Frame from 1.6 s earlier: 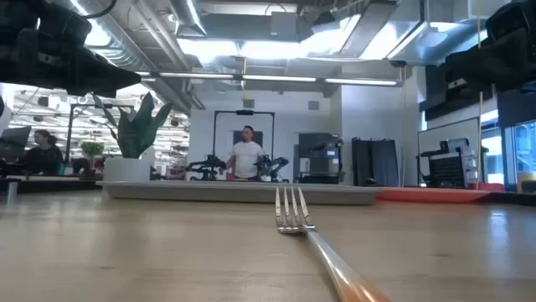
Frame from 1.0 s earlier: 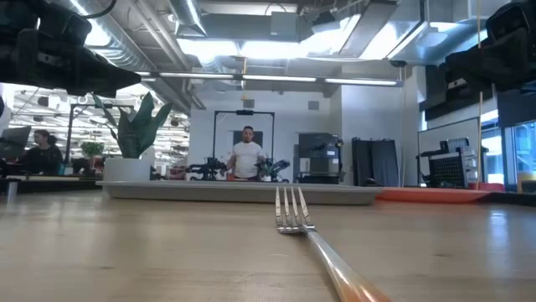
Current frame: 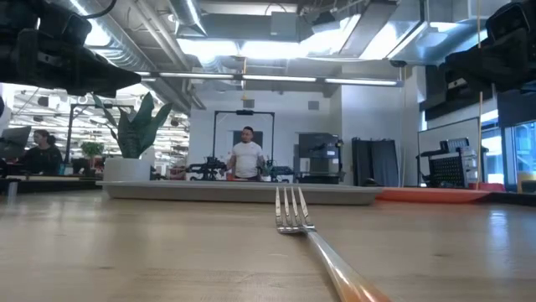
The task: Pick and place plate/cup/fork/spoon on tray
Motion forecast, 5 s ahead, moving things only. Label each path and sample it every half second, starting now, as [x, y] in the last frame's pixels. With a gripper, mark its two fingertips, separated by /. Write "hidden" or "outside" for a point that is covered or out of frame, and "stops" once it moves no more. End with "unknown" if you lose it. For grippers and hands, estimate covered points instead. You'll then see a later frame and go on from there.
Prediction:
robot's left gripper: [139, 78]/[139, 78] [139, 78]/[139, 78] [137, 43]/[137, 43] [151, 34]/[151, 34] [157, 60]/[157, 60] [166, 54]/[166, 54] [169, 78]/[169, 78] [183, 126]/[183, 126] [205, 163]/[205, 163] [200, 187]/[200, 187] [207, 193]/[207, 193]
robot's right gripper: [449, 59]/[447, 60] [449, 59]/[447, 60] [449, 59]/[447, 60] [449, 59]/[447, 60] [449, 59]/[447, 60] [449, 59]/[447, 60] [436, 66]/[434, 68] [436, 58]/[434, 59] [425, 77]/[424, 79] stops

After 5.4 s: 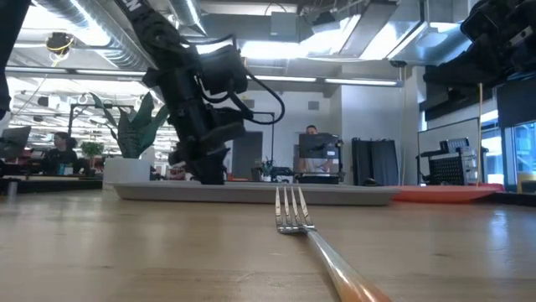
gray rectangular tray: [253, 194] [250, 195] [243, 196] [236, 197] [234, 197] [235, 197] [231, 199] stops
robot's left gripper: [213, 202]/[213, 202] [211, 205]/[211, 205] [197, 208]/[197, 208] [206, 192]/[206, 192] [279, 150]/[279, 150] [289, 195]/[289, 195] [291, 200]/[291, 200] [299, 184]/[299, 184] [315, 145]/[315, 145] [304, 121]/[304, 121] [251, 62]/[251, 62]
robot's right gripper: [425, 78]/[424, 79] [425, 78]/[424, 79] [425, 78]/[424, 79] [425, 78]/[424, 79] [421, 81]/[420, 82] [421, 82]/[420, 83] [421, 82]/[420, 83] [422, 80]/[421, 81] [422, 93]/[421, 93] [422, 87]/[422, 87] [463, 93]/[463, 93]

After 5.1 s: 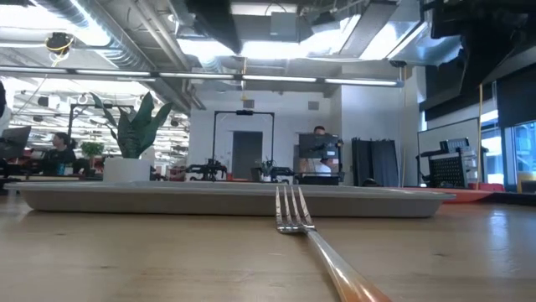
robot's left gripper: [238, 51]/[238, 51] [191, 18]/[191, 18] [184, 14]/[184, 14] [183, 17]/[183, 17] [186, 19]/[186, 19] stops
robot's right gripper: [465, 95]/[465, 95] [455, 101]/[456, 104] [426, 111]/[426, 115] [490, 93]/[485, 102] [399, 129]/[402, 130] [405, 178]/[407, 176] [401, 189]/[402, 185] [399, 189]/[402, 185] [395, 190]/[397, 187] [395, 195]/[397, 191] [396, 198]/[396, 197]

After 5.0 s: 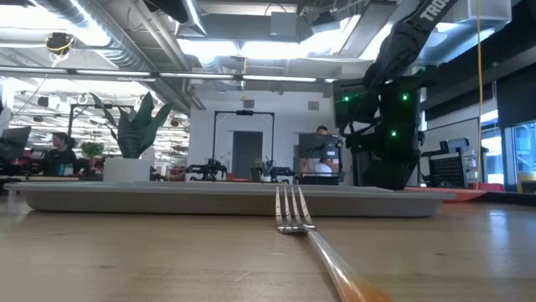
red-orange plate: [426, 195] [417, 185] [388, 154] [323, 138] [277, 160] [255, 185] stops
robot's left gripper: [187, 20]/[187, 20] [187, 20]/[187, 20] [187, 20]/[187, 20] [185, 14]/[185, 14] outside outside outside outside [136, 41]/[136, 41] [127, 125]/[127, 125] [144, 146]/[144, 146]
robot's right gripper: [396, 198]/[396, 197] [394, 181]/[394, 180] [368, 138]/[368, 138] [318, 105]/[318, 105] [280, 144]/[280, 143] [263, 191]/[262, 190] [268, 199]/[266, 191] [268, 179]/[266, 171] [311, 102]/[311, 101] [329, 104]/[329, 103] [326, 151]/[326, 151]

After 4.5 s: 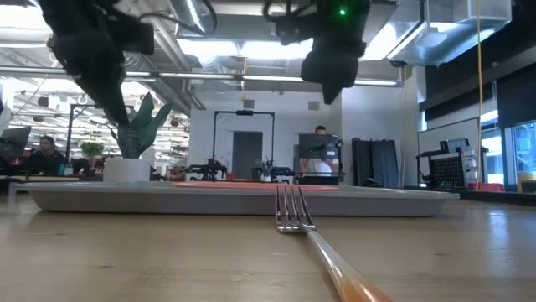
gray rectangular tray: [238, 200] [238, 200] [238, 200] [246, 200] [258, 201] [264, 201] stops
red-orange plate: [256, 188] [256, 188] [256, 188] [261, 188] [269, 189] stops
robot's left gripper: [127, 125]/[127, 125] [144, 146]/[144, 146] [147, 181]/[147, 181] [153, 196]/[153, 196] [166, 195]/[166, 195] [169, 191]/[169, 191] [165, 165]/[165, 165] [183, 106]/[183, 106] [179, 87]/[179, 87] [179, 87]/[179, 87] [190, 73]/[190, 73]
robot's right gripper: [329, 104]/[329, 103] [326, 151]/[326, 151] [349, 183]/[350, 182] [371, 203]/[371, 203] [387, 205]/[387, 205] [385, 192]/[385, 192] [387, 147]/[387, 147] [456, 51]/[455, 52] [479, 27]/[477, 30] outside outside

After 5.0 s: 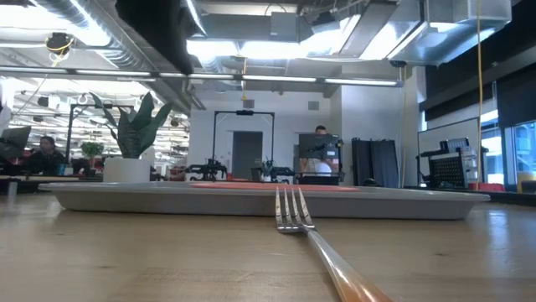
amber translucent cup: hidden hidden hidden hidden hidden hidden hidden [461, 72] [362, 108] [350, 127] [352, 134]
robot's left gripper: [190, 73]/[190, 73] [200, 68]/[200, 68] [202, 69]/[202, 69] [202, 69]/[202, 69] [202, 69]/[202, 69] [203, 68]/[203, 68] [204, 67]/[204, 67] [202, 66]/[202, 66] [200, 68]/[200, 68] [213, 75]/[213, 75] [230, 71]/[230, 71]
robot's right gripper: outside outside outside outside outside outside outside [442, 62]/[441, 63] [363, 98]/[363, 98] [355, 116]/[355, 116] [356, 120]/[357, 120]

